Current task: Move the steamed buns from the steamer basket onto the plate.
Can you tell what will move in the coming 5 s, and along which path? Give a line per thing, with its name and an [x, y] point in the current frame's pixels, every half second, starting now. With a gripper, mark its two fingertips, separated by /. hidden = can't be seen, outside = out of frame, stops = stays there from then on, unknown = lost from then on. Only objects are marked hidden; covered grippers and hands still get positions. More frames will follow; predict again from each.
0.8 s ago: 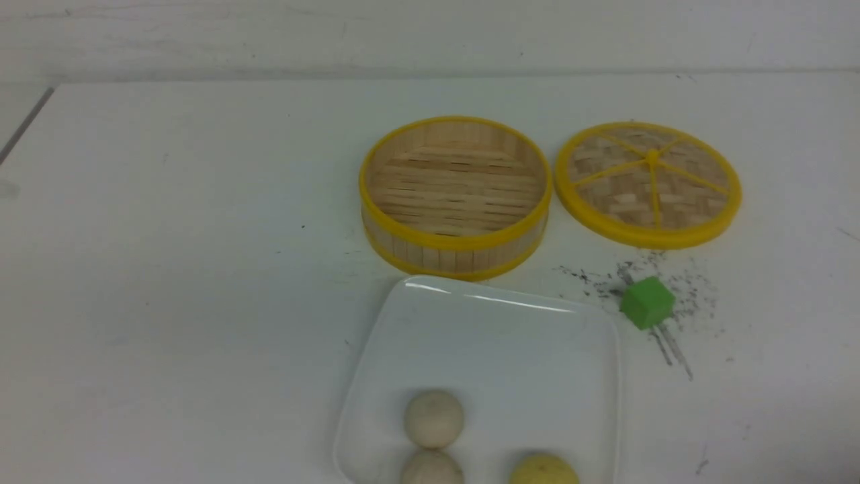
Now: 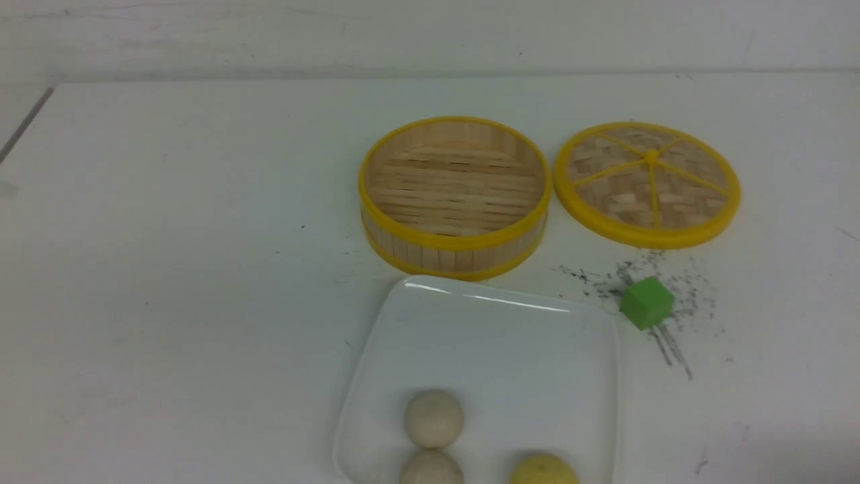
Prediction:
robot's left gripper: outside outside outside outside [68, 377]/[104, 383] [10, 483]/[47, 479] outside stops

